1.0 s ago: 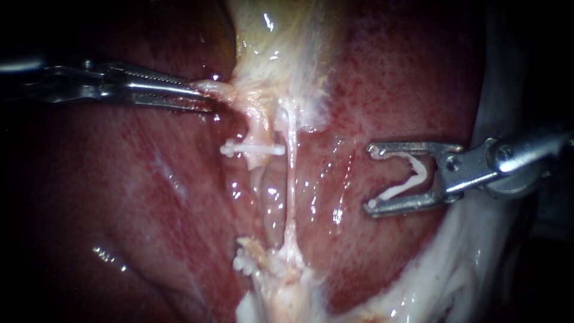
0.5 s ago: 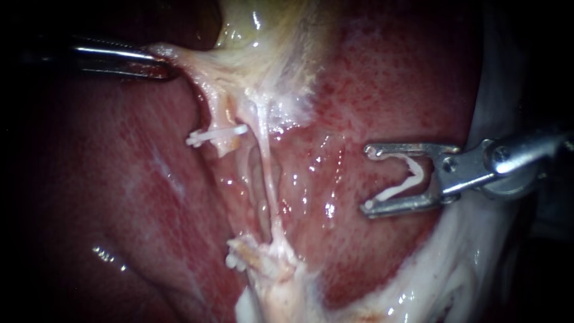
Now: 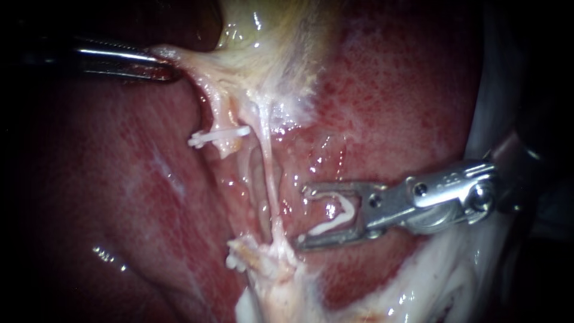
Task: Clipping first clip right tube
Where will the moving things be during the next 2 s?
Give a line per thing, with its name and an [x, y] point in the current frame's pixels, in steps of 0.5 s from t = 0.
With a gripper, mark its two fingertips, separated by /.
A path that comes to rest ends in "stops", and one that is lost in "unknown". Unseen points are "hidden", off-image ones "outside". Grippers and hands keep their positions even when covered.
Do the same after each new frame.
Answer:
white surgical clip: [327, 214] [299, 221] [284, 234] [276, 235] [272, 230]
right gripper: [302, 189]/[296, 243] [279, 199]/[267, 249] [255, 215]/[251, 264] [242, 222]/[242, 261] [238, 225]/[240, 246]

